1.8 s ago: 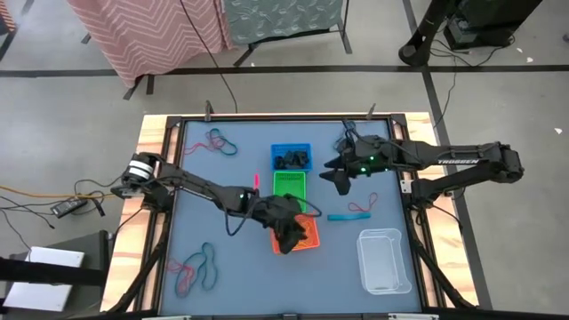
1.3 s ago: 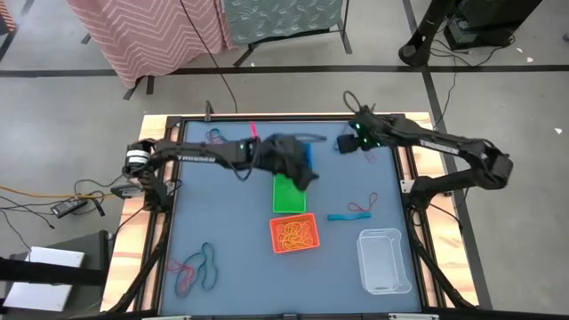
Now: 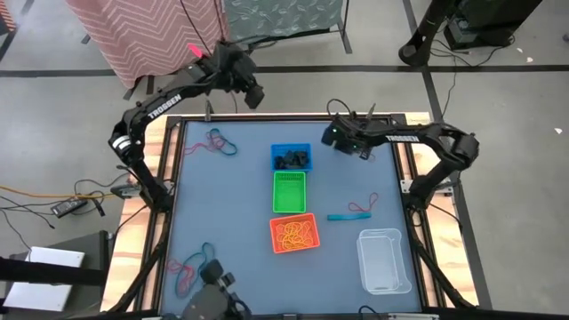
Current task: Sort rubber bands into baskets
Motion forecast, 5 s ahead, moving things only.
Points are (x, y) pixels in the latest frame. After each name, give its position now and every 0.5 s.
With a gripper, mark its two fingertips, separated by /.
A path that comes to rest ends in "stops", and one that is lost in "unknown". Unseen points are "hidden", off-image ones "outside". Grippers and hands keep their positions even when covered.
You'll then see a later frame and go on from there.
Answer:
teal rubber band: hidden (323, 163) (349, 232) (380, 251) (377, 257) (374, 267) stops
teal rubber band: (349, 216) (349, 216) (349, 216) (349, 216) (349, 216) (349, 216) (349, 217) (350, 219) (349, 221) (335, 209) (341, 226)
robot's left gripper: (254, 79)/(262, 88) (253, 75)/(260, 82) (262, 80)/(268, 87) (264, 82)/(271, 90) (264, 83)/(271, 91) (265, 87)/(271, 95) (273, 95)/(278, 104) (277, 139)/(279, 150) (292, 181)/(293, 192) (261, 148)/(264, 161) (253, 195)/(249, 208)
robot's right gripper: (338, 148)/(339, 148) (312, 158)/(312, 158) (358, 235)/(358, 235) (397, 248)/(397, 248) (381, 255)/(386, 250) (333, 231)/(335, 218) (334, 228)/(333, 215) (336, 234)/(333, 222) (338, 233)/(336, 222) (316, 213)/(316, 212) (329, 220)/(329, 219)

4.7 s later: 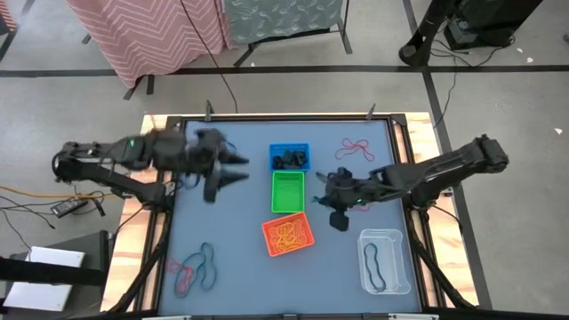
teal rubber band: (325, 199) (355, 250) (377, 250) (380, 259) stops
teal rubber band: (223, 142) (223, 142) (223, 142) (223, 142) (223, 142) hidden hidden hidden hidden (340, 231) (360, 238)
robot's left gripper: (249, 162)/(249, 176) (258, 207)/(254, 217) (258, 196)/(257, 205) (270, 190)/(274, 202) (251, 152)/(258, 164) (233, 151)/(241, 157) (232, 155)/(240, 160) (241, 151)/(241, 151) (284, 174)/(284, 174) (347, 235)/(347, 235) (390, 263)/(390, 264)
robot's right gripper: (319, 203)/(319, 203) (349, 252)/(350, 251) (377, 250)/(378, 249) (373, 252)/(375, 251) (369, 262)/(380, 256) (337, 257)/(342, 253) (323, 233)/(326, 230) (322, 229)/(324, 225) (337, 182)/(332, 174) (370, 149)/(363, 140) (369, 148)/(363, 139)

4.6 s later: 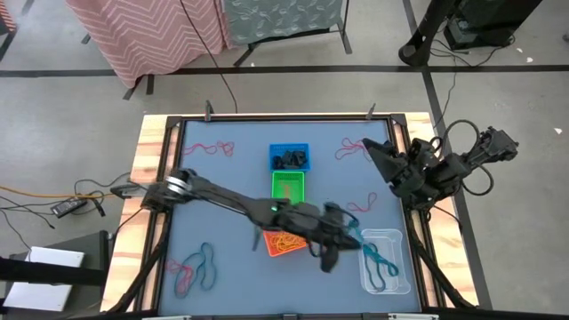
teal rubber band: (356, 234) (361, 239) (366, 245) (371, 250) stops
teal rubber band: (208, 266) (208, 266) (208, 266) (208, 266) (208, 266) (208, 266) (208, 266) (208, 266) (209, 263) (236, 248) (307, 235)
robot's left gripper: (361, 245)/(361, 245) (390, 260)/(390, 261) (381, 263)/(381, 267) (371, 239)/(370, 252) (321, 204)/(320, 216) (265, 218)/(265, 231) (210, 235)/(208, 247) (214, 239)/(210, 251) (206, 237)/(205, 241) (246, 230)/(246, 230) (309, 217)/(309, 217)
robot's right gripper: (370, 148)/(364, 139) (369, 148)/(363, 140) (365, 151)/(360, 142) (364, 150)/(361, 140) (370, 144)/(367, 134) (368, 145)/(366, 135) (358, 149)/(359, 139) (354, 151)/(356, 141) (354, 151)/(356, 141) (359, 147)/(360, 138) (374, 141)/(371, 132)

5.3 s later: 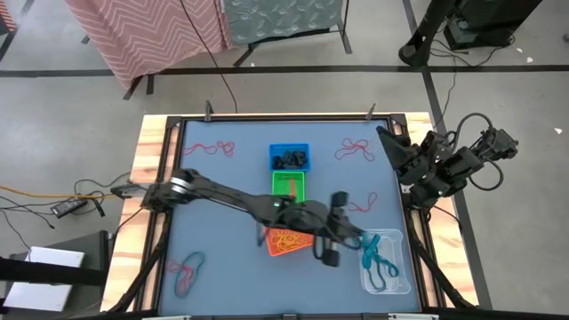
teal rubber band: (359, 240) (380, 256) (376, 255) (375, 260) stops
teal rubber band: (188, 274) (188, 274) (188, 274) (188, 274) (188, 274) (188, 274) (188, 274) (188, 274) (188, 274) (243, 238) (303, 248)
thin red rubber band: (181, 274) (181, 274) (181, 274) (181, 274) (181, 274) (181, 274) (181, 274) (181, 274) (181, 274) (194, 262) (194, 262)
robot's left gripper: (363, 234)/(363, 234) (389, 243)/(389, 243) (385, 235)/(385, 236) (379, 242)/(378, 253) (324, 213)/(321, 227) (250, 241)/(246, 254) (188, 239)/(184, 251) (200, 248)/(196, 261) (200, 252)/(199, 259) (248, 226)/(248, 226) (302, 222)/(302, 222)
robot's right gripper: (381, 135)/(377, 128) (383, 133)/(380, 125) (378, 136)/(376, 128) (378, 136)/(376, 129) (376, 137)/(375, 129) (367, 140)/(370, 132) (364, 143)/(367, 135) stops

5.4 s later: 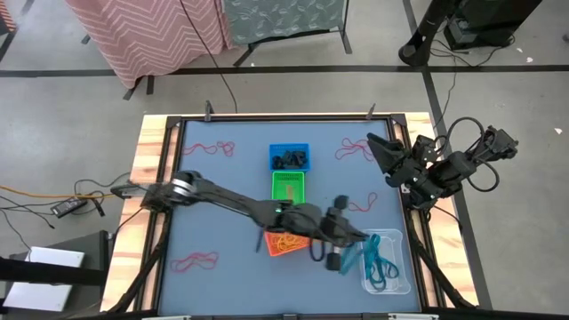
teal rubber band: (352, 256) (379, 249) (375, 252) (363, 250) (356, 250) (346, 259) (339, 268) (339, 268) (339, 268) (339, 268) (351, 259)
robot's left gripper: (368, 238)/(368, 238) (390, 238)/(390, 238) (382, 241)/(381, 252) (373, 232)/(370, 249) (328, 236)/(324, 249) (345, 247)/(340, 261) (342, 255)/(338, 269) (338, 255)/(339, 269) (338, 257)/(338, 271) (339, 260)/(339, 273) (337, 262)/(337, 267)

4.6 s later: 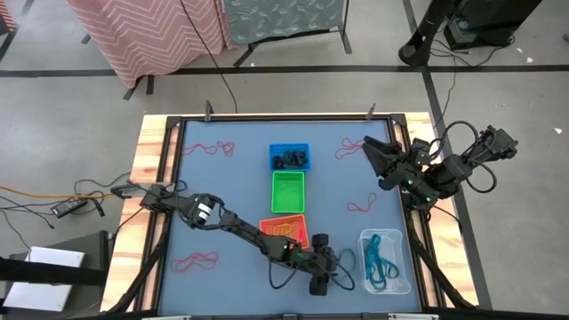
teal rubber band: (339, 268) (354, 256) (370, 250) (379, 253) (376, 255) stops
robot's left gripper: (338, 260)/(338, 273) (338, 262)/(338, 263) (368, 241)/(368, 241) (388, 246)/(388, 246) (383, 254)/(383, 255) (377, 252)/(376, 261) (338, 219)/(336, 233) (306, 190)/(305, 204) (261, 199)/(263, 205) stops
robot's right gripper: (363, 144)/(365, 138) (361, 146)/(362, 140) (377, 142)/(371, 134) (384, 137)/(377, 130) (380, 139)/(374, 132) (380, 140)/(374, 132) (378, 137)/(374, 129) (367, 143)/(379, 137) (361, 152)/(369, 144) (326, 216)/(330, 207) (352, 221)/(356, 205)

